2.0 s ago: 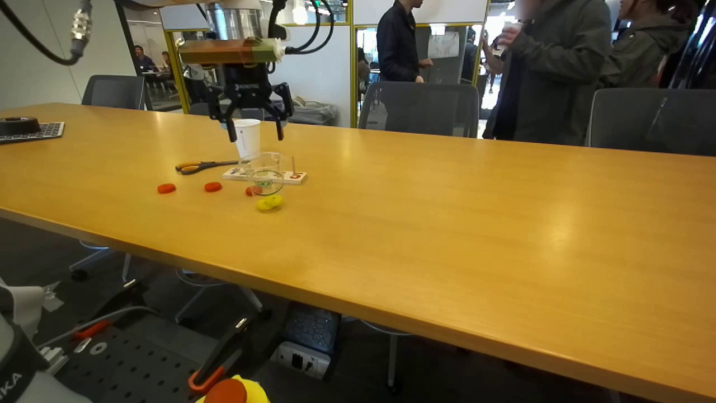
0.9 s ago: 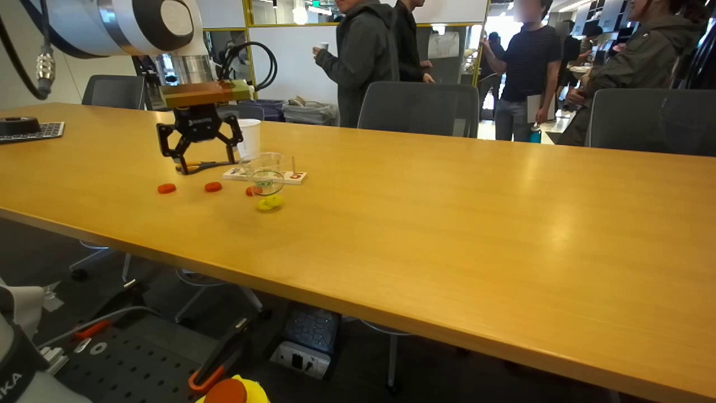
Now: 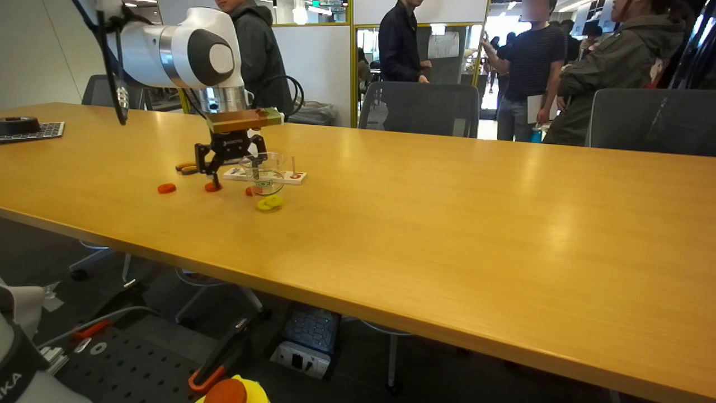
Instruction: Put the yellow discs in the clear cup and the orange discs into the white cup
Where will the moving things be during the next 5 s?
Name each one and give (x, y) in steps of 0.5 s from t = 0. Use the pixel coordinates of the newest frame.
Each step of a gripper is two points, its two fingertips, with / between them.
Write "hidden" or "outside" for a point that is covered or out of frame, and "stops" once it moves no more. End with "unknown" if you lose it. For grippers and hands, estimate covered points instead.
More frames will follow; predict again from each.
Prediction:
orange disc: (254, 191) (254, 191) (254, 191) (254, 184) (254, 175) (243, 151) (223, 132) (218, 121) (228, 119) (239, 117) hidden
gripper: (254, 179)/(219, 188) (266, 181)/(232, 190) (270, 185)/(235, 193) (265, 188)/(247, 192) (265, 185)/(249, 189) (250, 150)/(235, 153) (221, 127)/(205, 130) (224, 119)/(210, 122) (235, 119)/(223, 122) (244, 116)/(232, 118) (261, 115)/(236, 119)

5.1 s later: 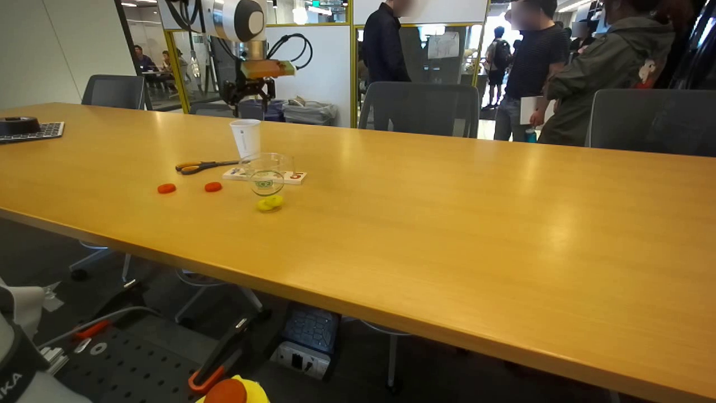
gripper: (263, 113)/(237, 117) (286, 111)/(256, 115) (291, 127)/(259, 131) (275, 138)/(241, 141) (257, 158)/(220, 158) (242, 168)/(204, 168) (230, 174)/(192, 176) (224, 179)/(185, 182) (225, 181)/(186, 186) stops

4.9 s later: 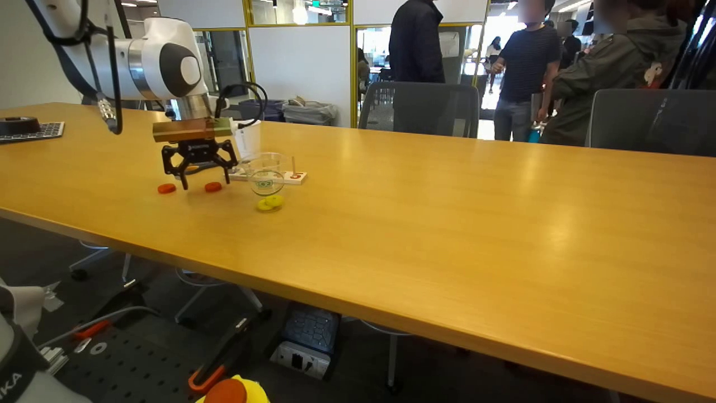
orange disc: (213, 187) (213, 187) (218, 181) (226, 161) (223, 135) (224, 113) (234, 113) hidden hidden hidden hidden
gripper: (226, 183)/(188, 188) (225, 186)/(199, 190) (229, 184)/(213, 187) (234, 158)/(218, 161) (223, 121)/(208, 124) (231, 112)/(217, 115) (243, 113)/(231, 116) (255, 115)/(236, 119) (262, 105)/(232, 110) (240, 116)/(205, 120) (208, 147)/(167, 150)

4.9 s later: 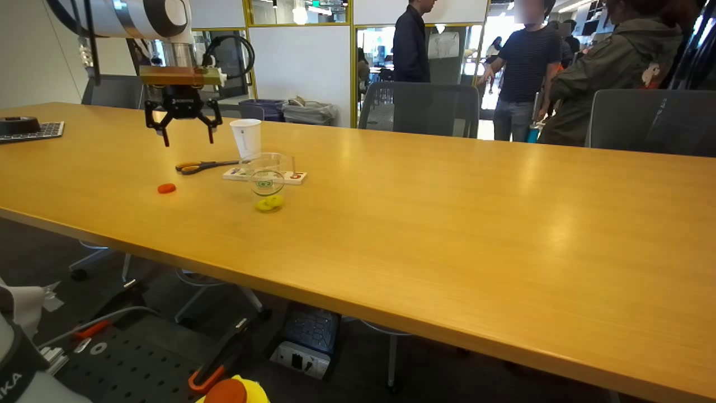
gripper: (210, 143)/(170, 146) (197, 168)/(154, 171) (179, 175)/(135, 178) (169, 177)/(125, 183) (176, 181)/(135, 192) (186, 184)/(148, 196) (186, 185)/(147, 195) (191, 184)/(151, 192) (188, 184)/(147, 190) (187, 185)/(150, 190) (182, 186)/(164, 189)

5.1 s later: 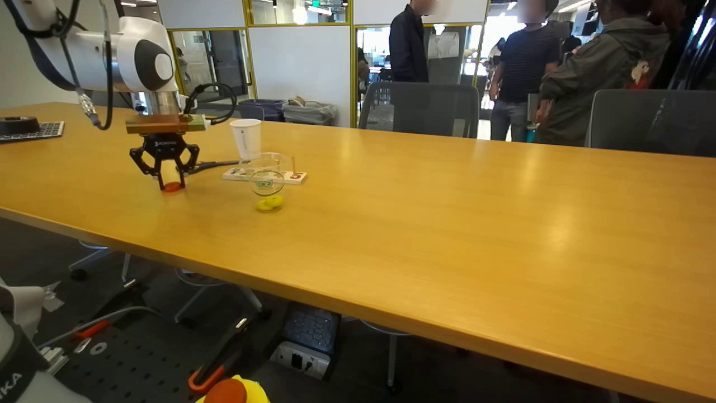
orange disc: (172, 187) (178, 160) (195, 119) (216, 117) (238, 116) (249, 119) hidden hidden hidden hidden hidden
gripper: (182, 186)/(164, 188) (187, 159)/(170, 162) (203, 118)/(187, 121) (225, 108)/(210, 111) (246, 115)/(234, 119) (259, 118)/(244, 123) (269, 107)/(240, 114) (291, 67)/(256, 74) (297, 63)/(253, 71) (271, 58)/(219, 59) (230, 59)/(172, 57)

